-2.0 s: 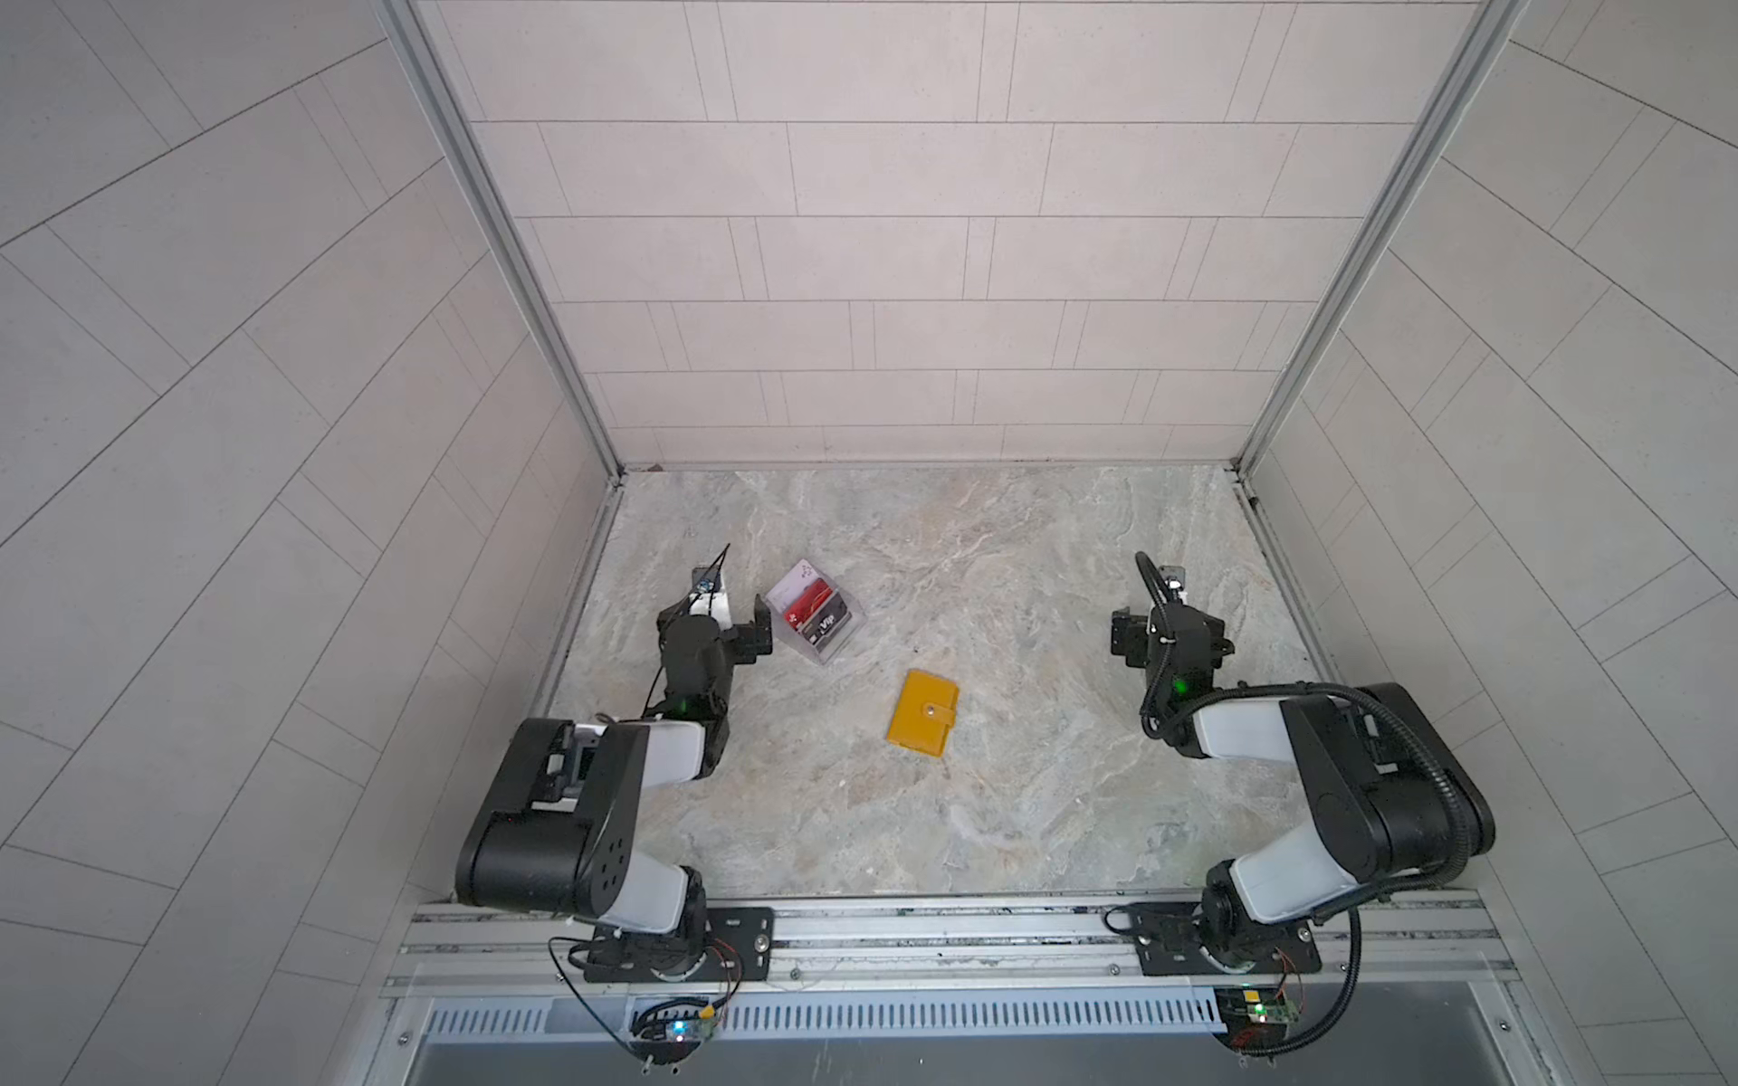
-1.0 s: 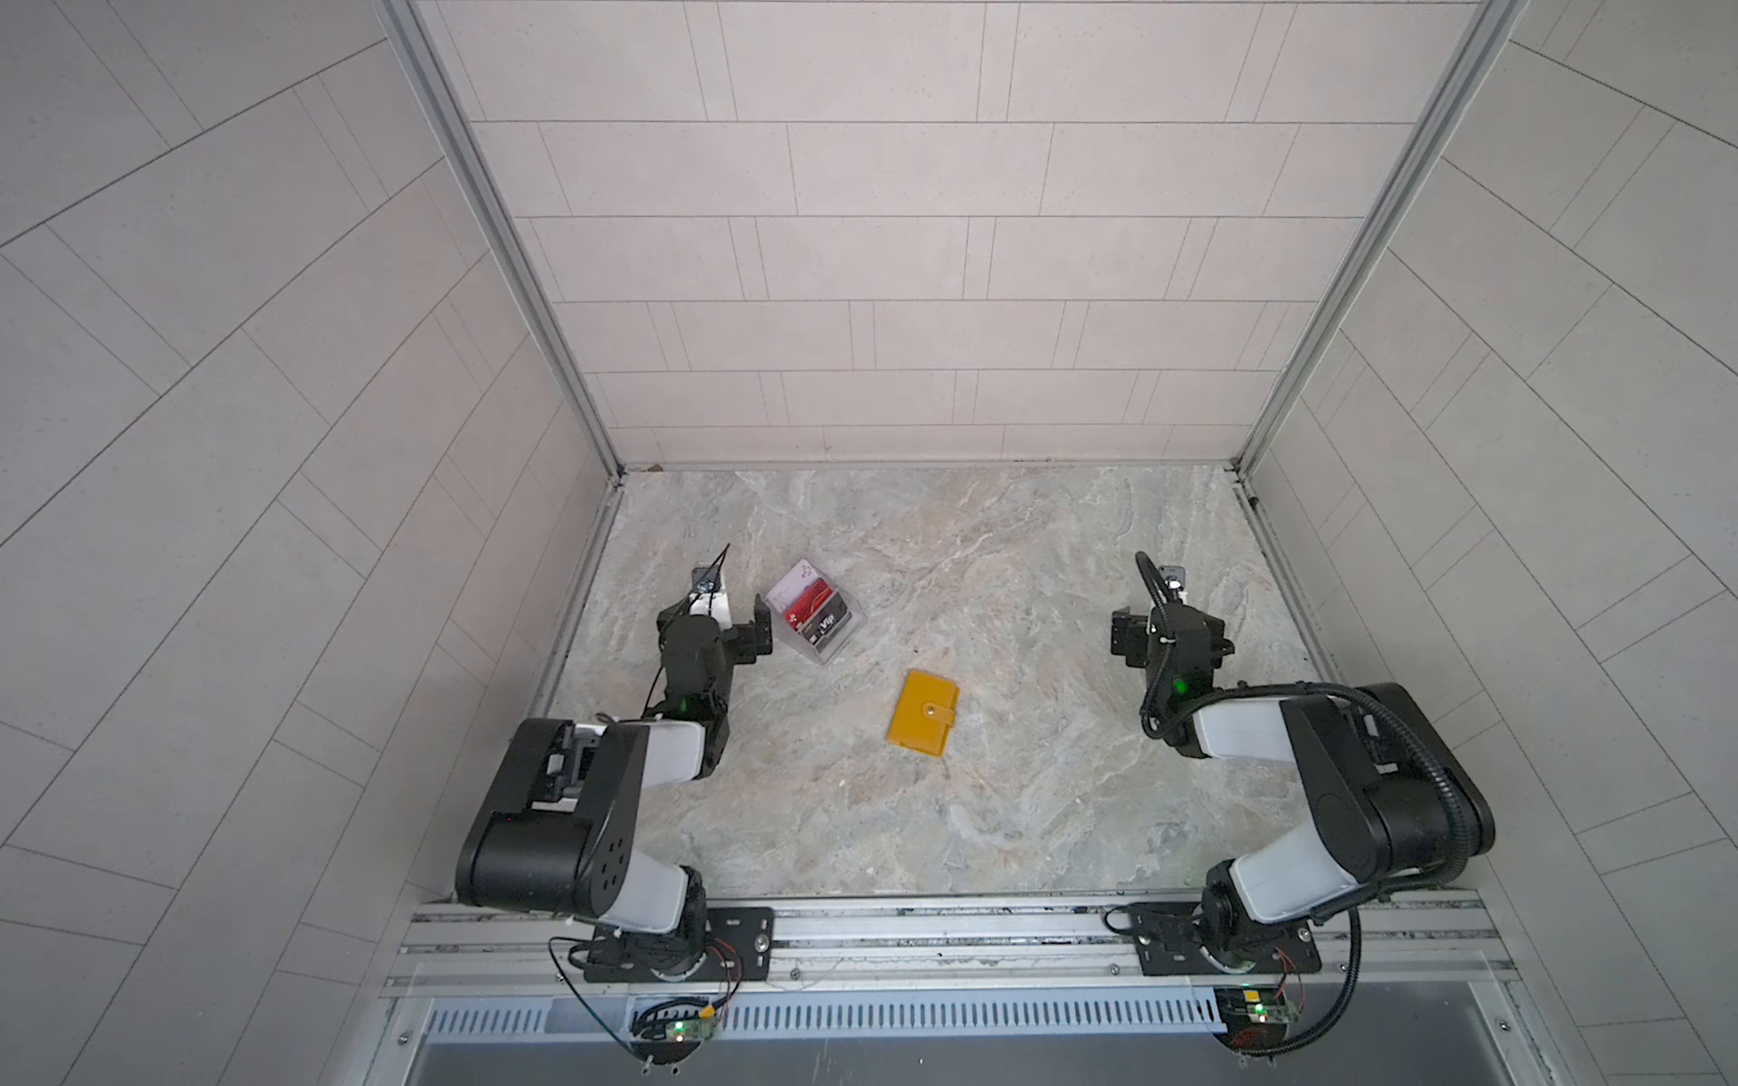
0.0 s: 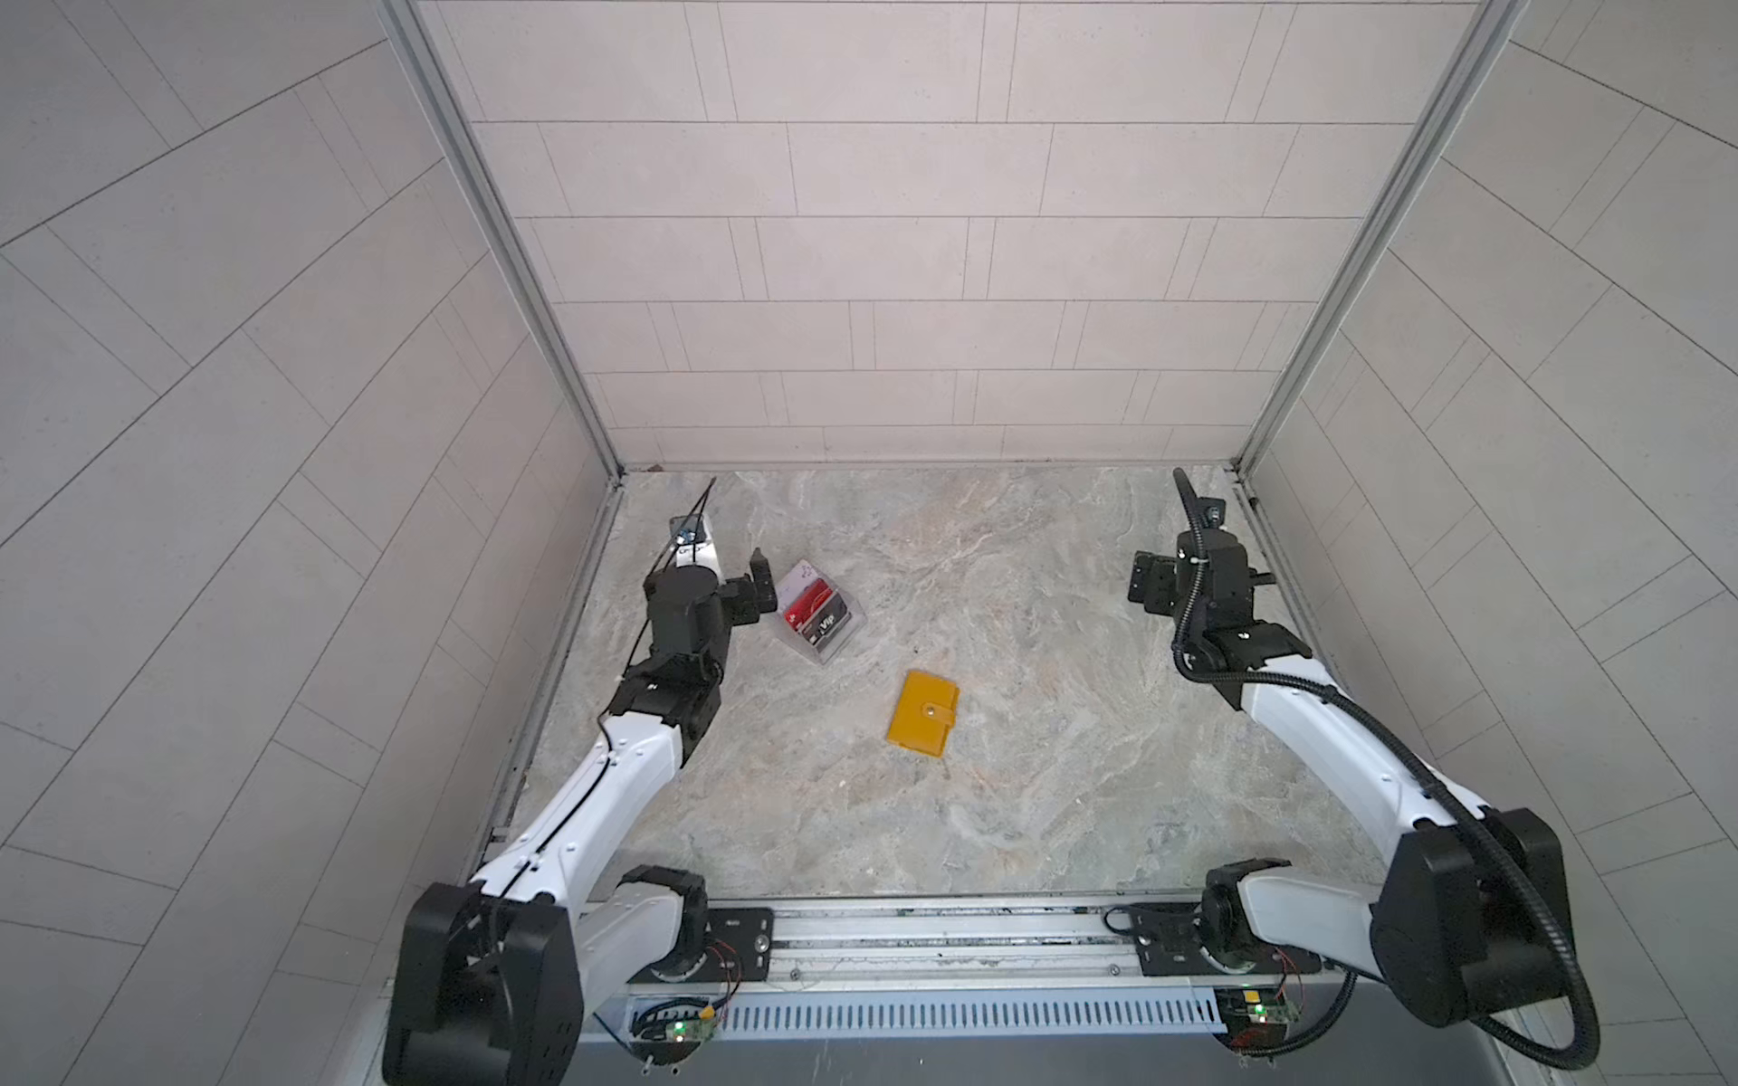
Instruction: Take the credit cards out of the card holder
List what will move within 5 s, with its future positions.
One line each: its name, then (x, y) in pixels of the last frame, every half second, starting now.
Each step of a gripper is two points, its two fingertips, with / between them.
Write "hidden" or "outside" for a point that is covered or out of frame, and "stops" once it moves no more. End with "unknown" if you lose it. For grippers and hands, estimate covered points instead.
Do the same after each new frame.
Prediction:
yellow card holder wallet: (923, 711) (923, 711) (923, 711) (923, 711) (923, 711) (918, 709) (918, 706) (918, 703) (908, 673) (909, 660) (908, 656)
left gripper: (760, 551)/(663, 562) (801, 605)/(767, 626) (863, 661)/(868, 669) (889, 684)/(892, 688) (904, 698)/(907, 700) (915, 706)/(918, 709) (918, 703)/(918, 706) (913, 703)/(913, 706) (902, 675)/(902, 678) stops
right gripper: (1140, 557)/(1260, 573) (1071, 632)/(1117, 631) (989, 701)/(999, 696) (961, 707)/(968, 703) (945, 711)/(951, 709) (940, 711)/(942, 714) (937, 711)/(940, 711) (937, 709)/(942, 711) (952, 660)/(958, 666) (925, 662)/(931, 662) (915, 656)/(921, 659)

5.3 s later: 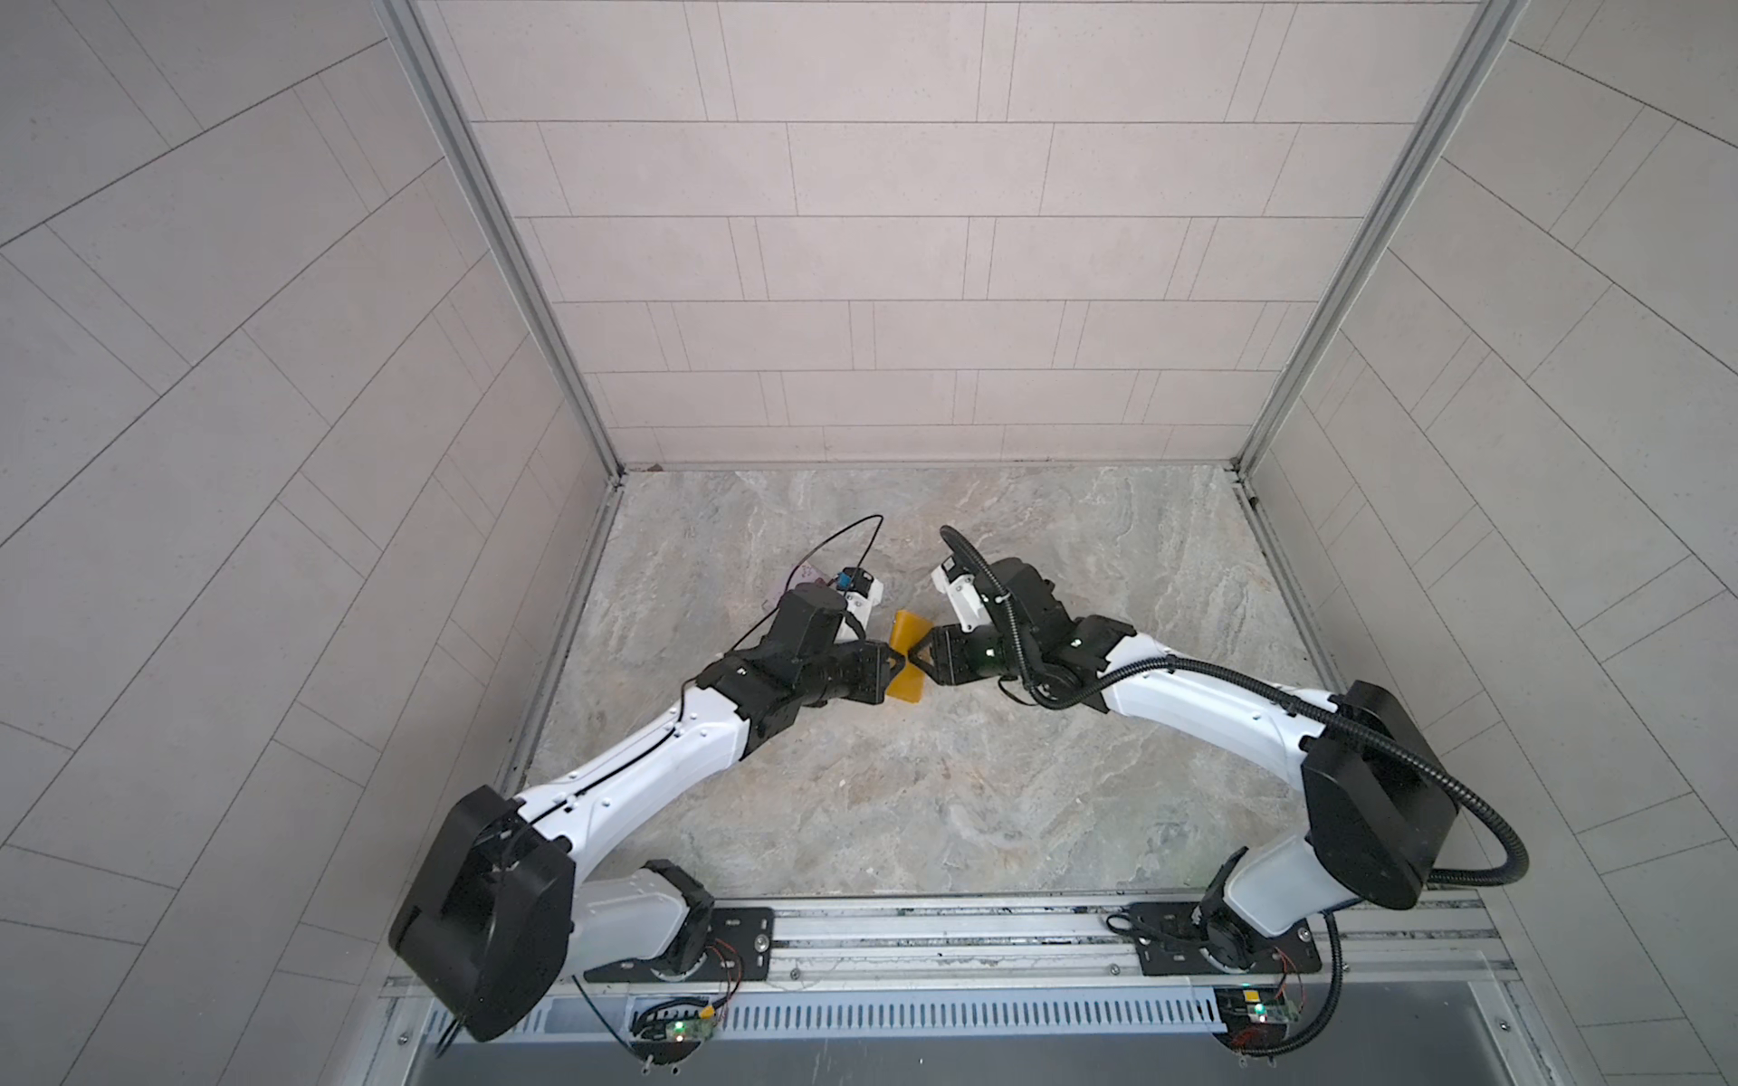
yellow card holder wallet: (907, 654) (904, 654) (899, 662) (893, 661) (891, 660) (904, 635) (923, 603) (926, 591) stops
left gripper: (904, 665)/(904, 668) (899, 665)/(899, 668) (894, 671)/(894, 673) (890, 669)/(890, 671) (886, 668)/(886, 671) (897, 643)/(897, 646) (915, 608)/(915, 611) (917, 596)/(917, 599) stops
right gripper: (910, 652)/(915, 657) (904, 654)/(907, 657) (902, 662)/(904, 662) (913, 666)/(916, 666) (927, 666)/(930, 668) (943, 653)/(947, 657) (953, 641)/(959, 646) (955, 623)/(959, 631) (956, 605)/(959, 616) (955, 592)/(958, 603) (955, 582)/(958, 592)

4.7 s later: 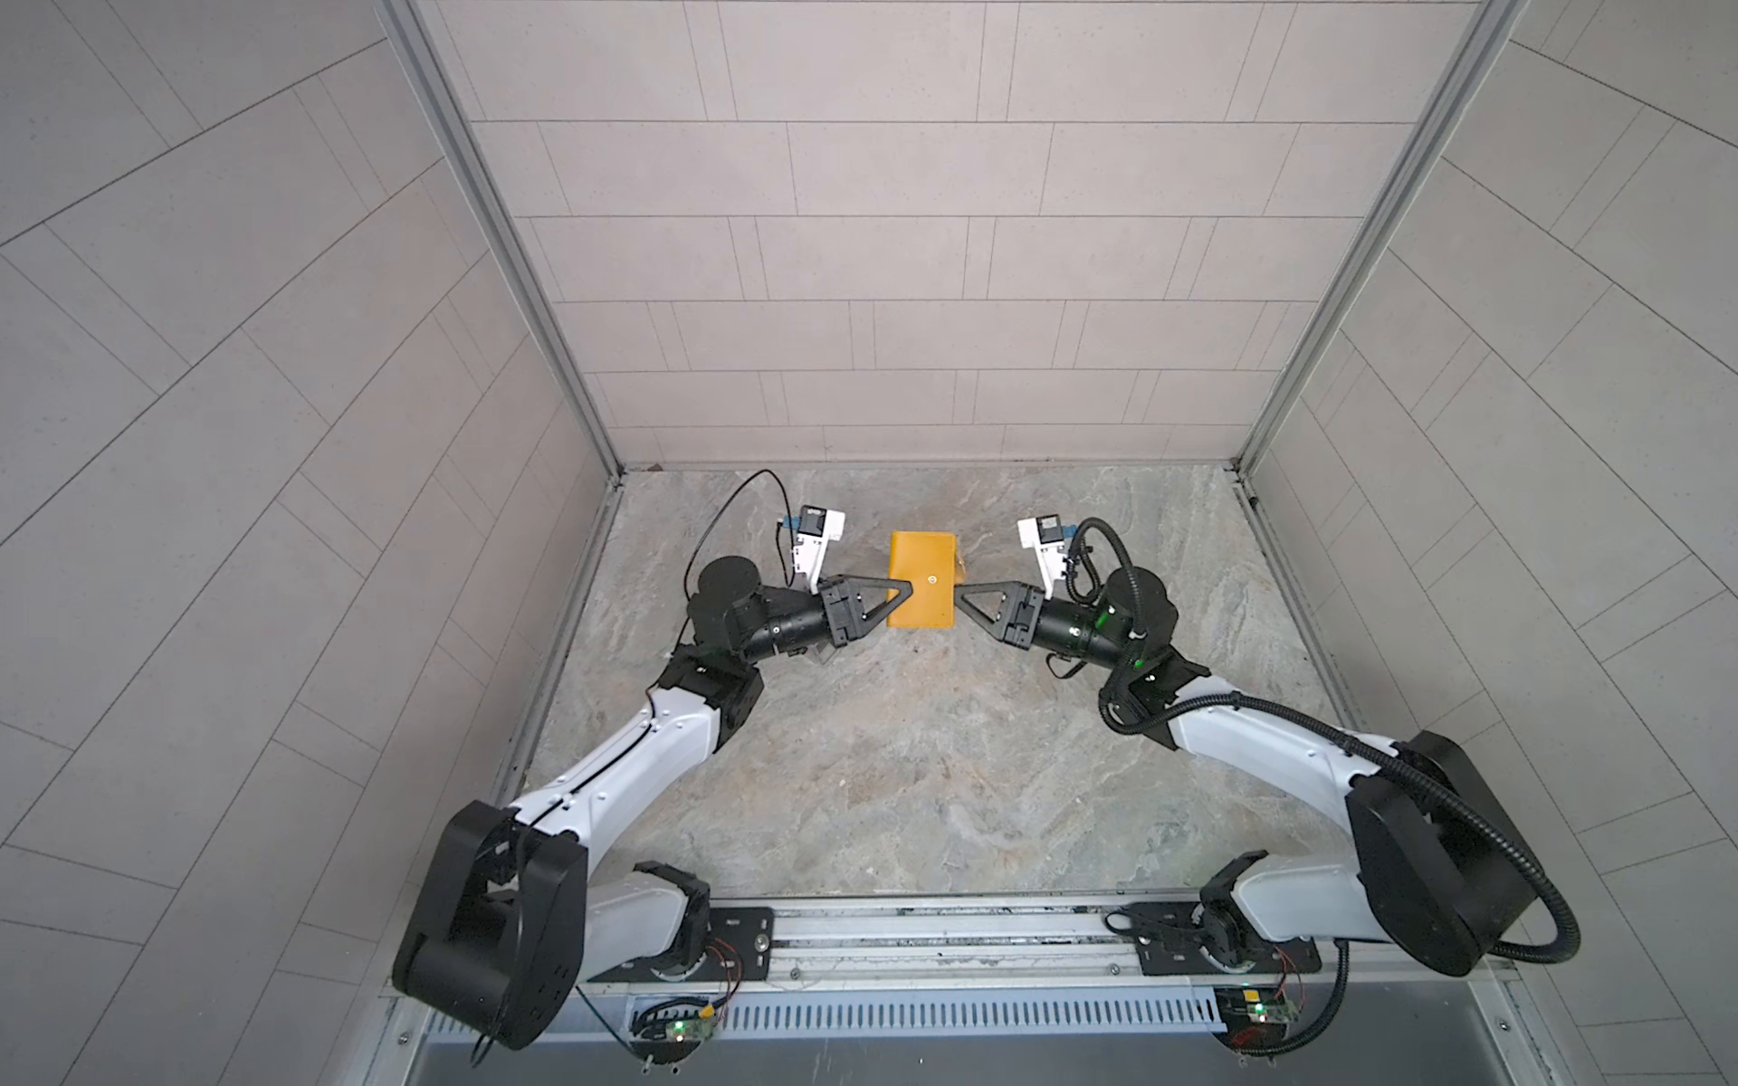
yellow card holder wallet: (923, 581) (923, 581) (923, 578) (944, 610) (961, 640) (962, 651) (964, 670) (964, 681) (964, 692) (950, 694) (948, 695)
left gripper: (912, 586)/(912, 589) (912, 589)/(912, 592) (912, 586)/(912, 592) (914, 625)/(910, 637) (951, 669)/(944, 678) (942, 667)/(938, 675) (929, 684)/(929, 686) (922, 696)/(922, 699) (915, 709)/(915, 711) stops
right gripper: (953, 586)/(956, 597) (956, 578)/(959, 589) (953, 578)/(956, 584) (970, 602)/(970, 604) (982, 631)/(982, 634) (988, 640)/(988, 643) (990, 659)/(990, 662) (995, 670)/(995, 673) (999, 681)/(999, 684) (974, 678)/(974, 680) (974, 675)/(974, 678)

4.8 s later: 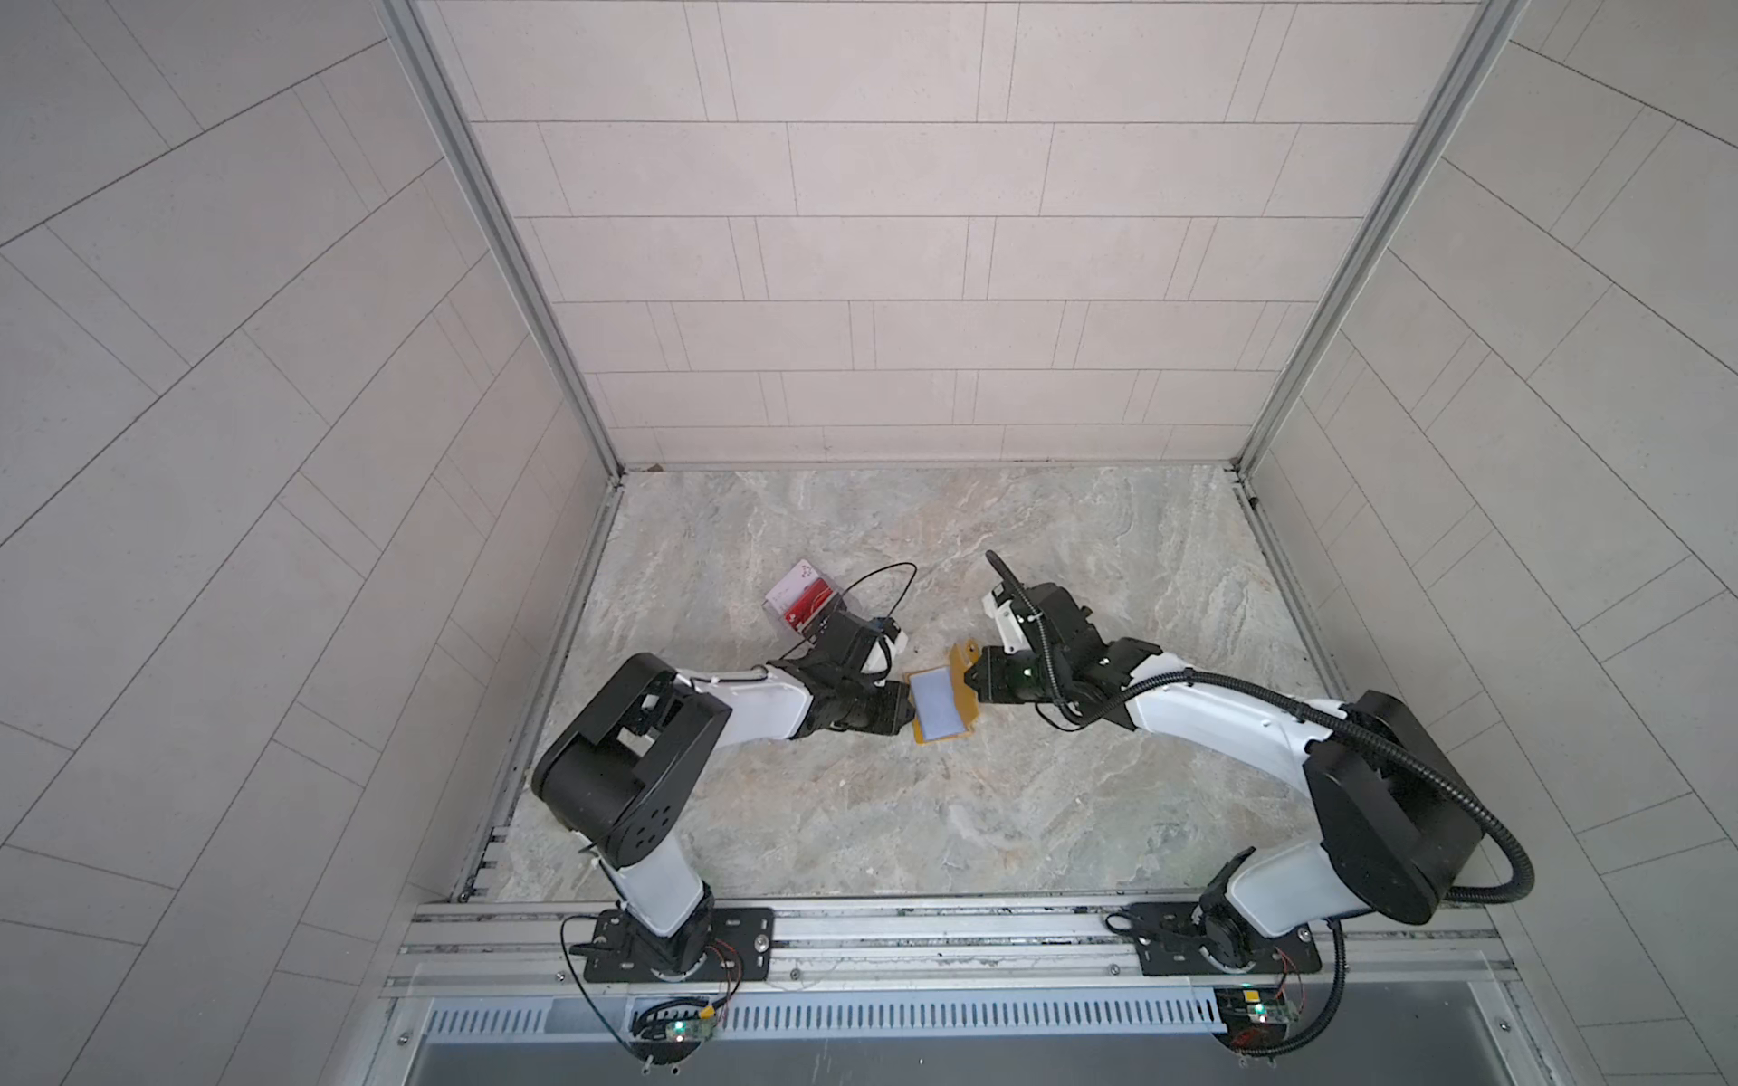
right gripper: (964, 676)/(964, 679) (988, 673)/(988, 676) (1005, 684)/(1005, 687) (1012, 693)/(1012, 696) (1011, 695)/(1013, 698) (999, 689)/(1004, 693) (964, 687)/(972, 692) (934, 695)/(942, 700) stops

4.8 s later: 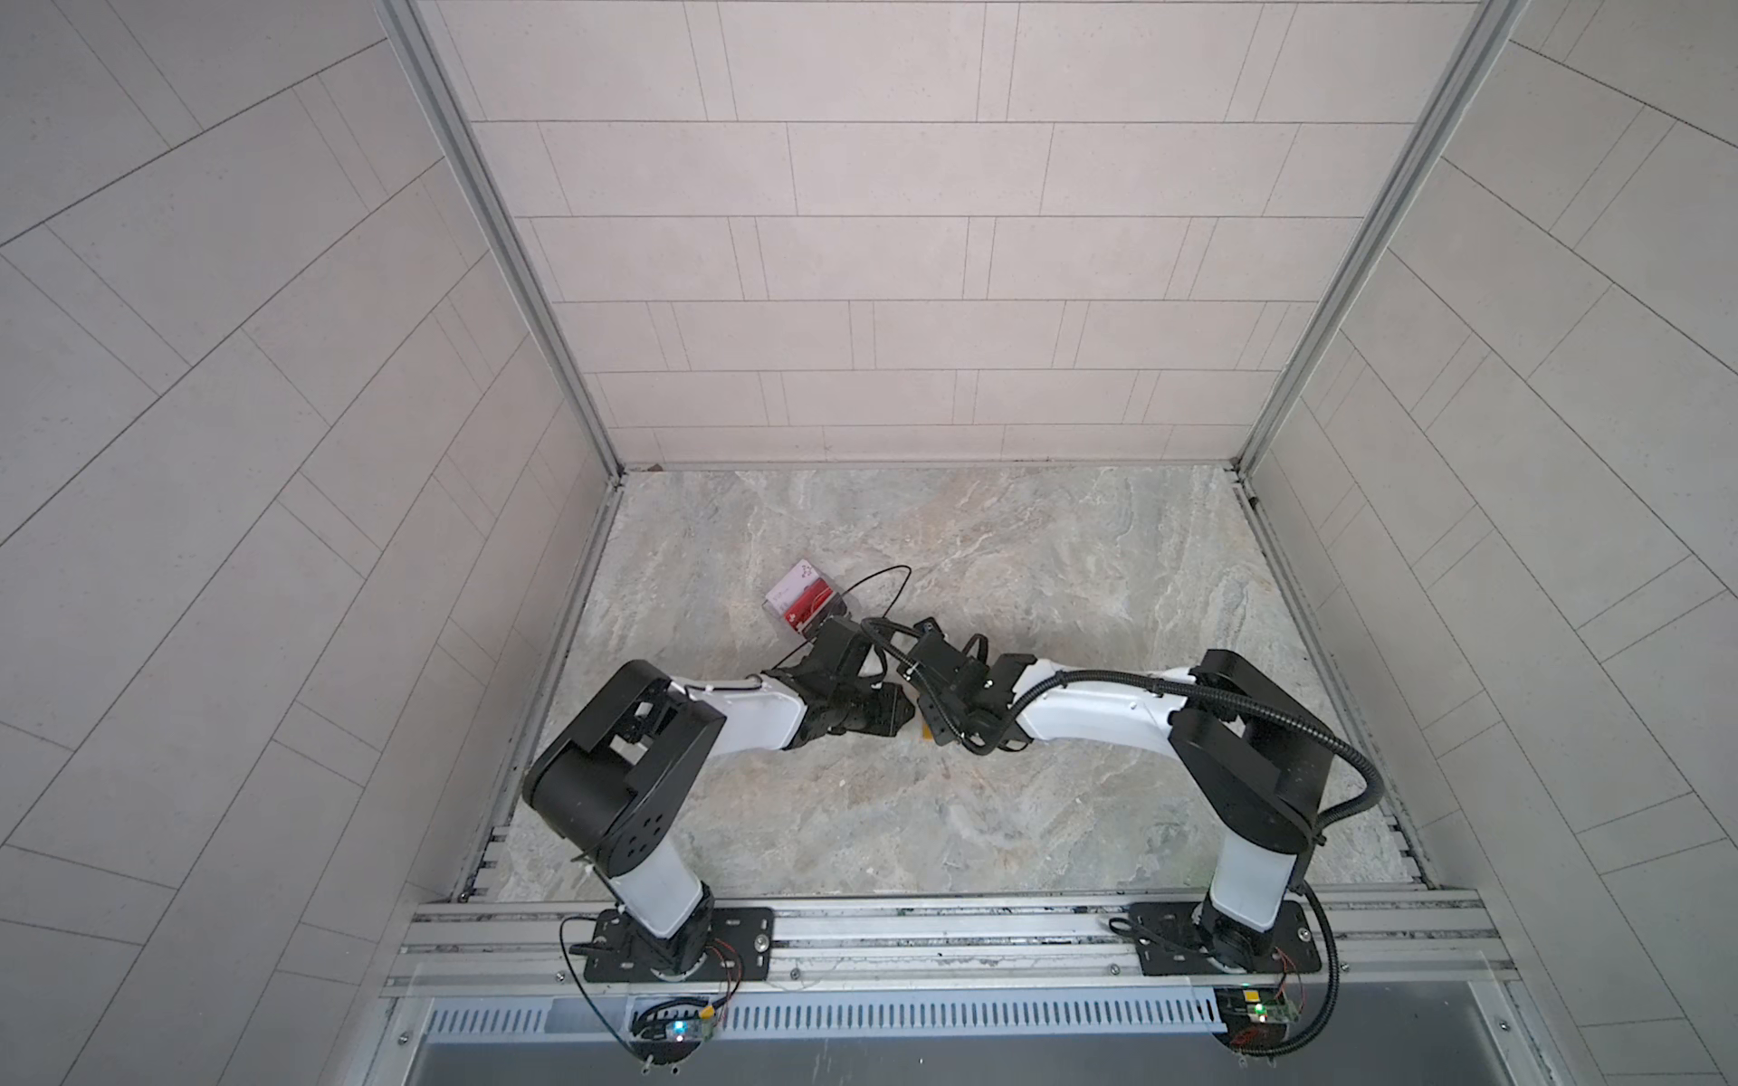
right gripper: (918, 703)/(926, 709) (932, 697)/(939, 702) (945, 694)/(951, 699) (943, 695)/(949, 700) (938, 695)/(943, 700) (937, 693)/(942, 698) (943, 692)/(949, 698) (956, 690)/(961, 696) (969, 687)/(975, 694) (975, 687)/(980, 695) (953, 699)/(955, 704)

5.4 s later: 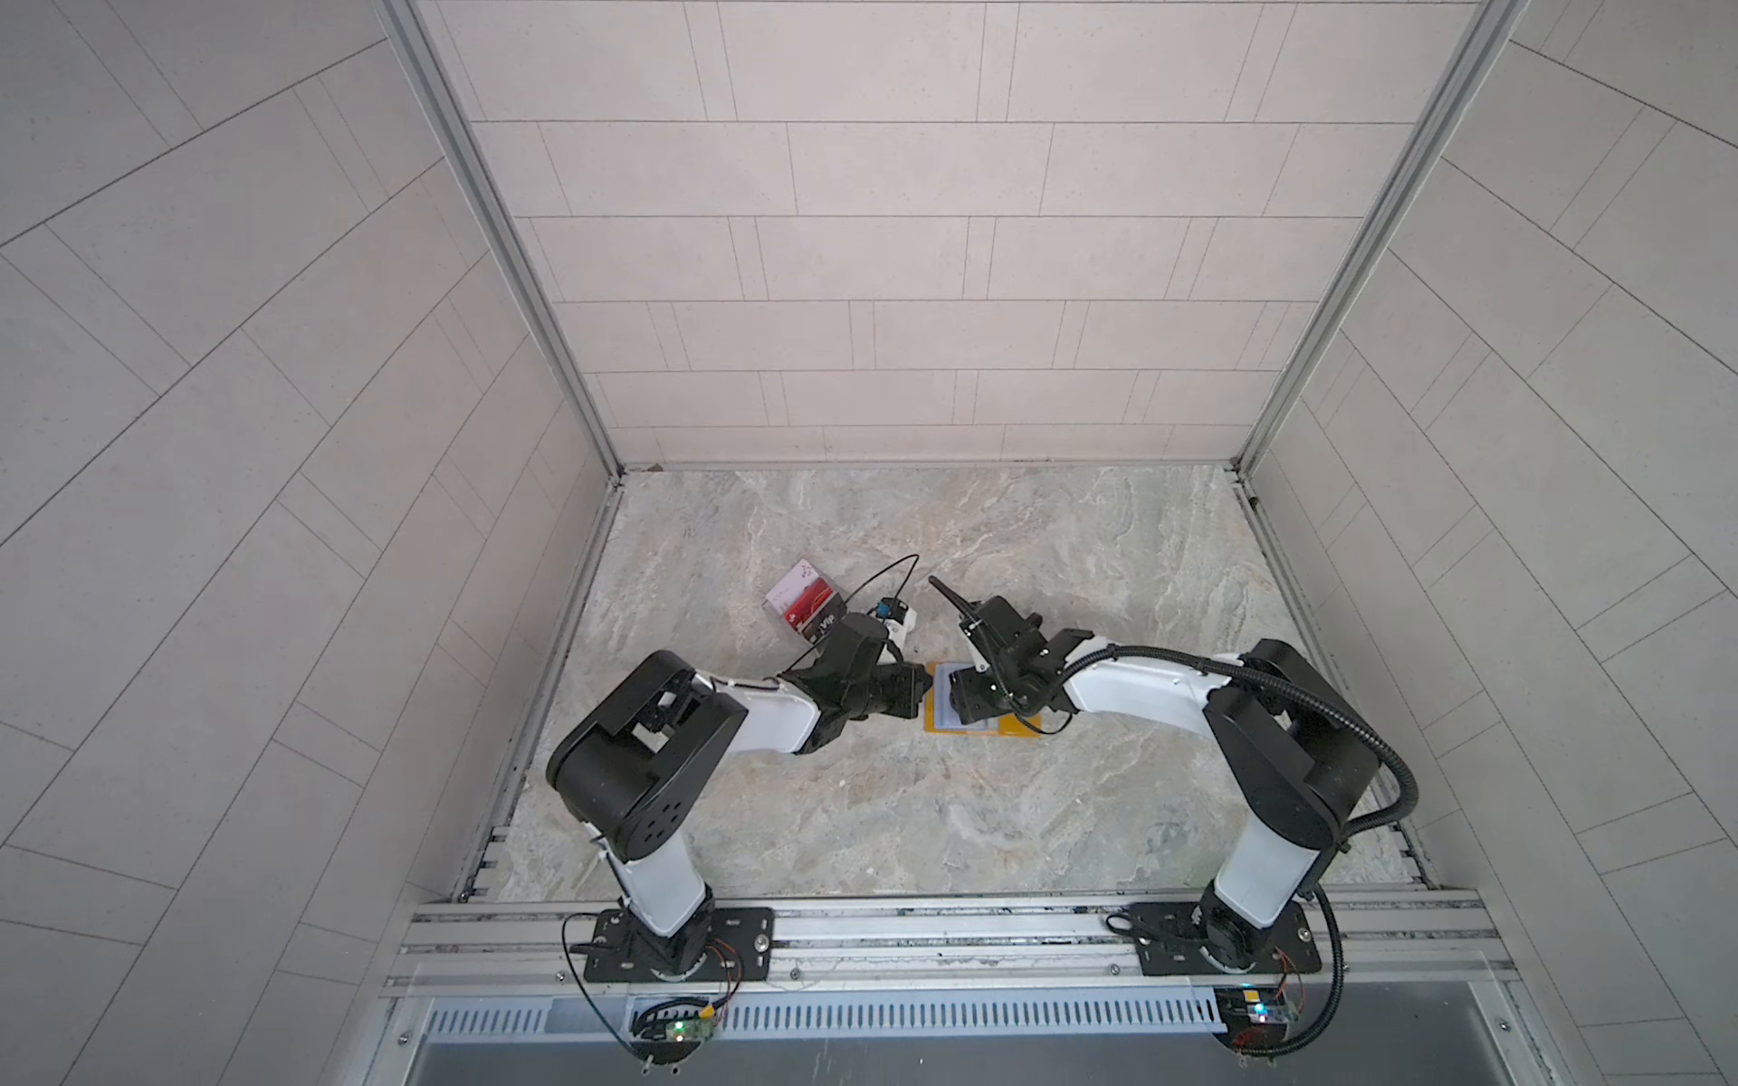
yellow card holder wallet: (983, 698) (964, 703) (953, 703) stops
left gripper: (931, 676)/(926, 692) (923, 676)/(918, 695) (907, 684)/(904, 698) (896, 698)/(894, 711) (904, 673)/(899, 698) (902, 678)/(897, 700) stops
right gripper: (951, 692)/(953, 698) (937, 695)/(940, 700) (926, 698)/(929, 703) (921, 700)/(923, 706) (918, 700)/(921, 706) (913, 702)/(917, 708) (909, 704)/(913, 710) stops

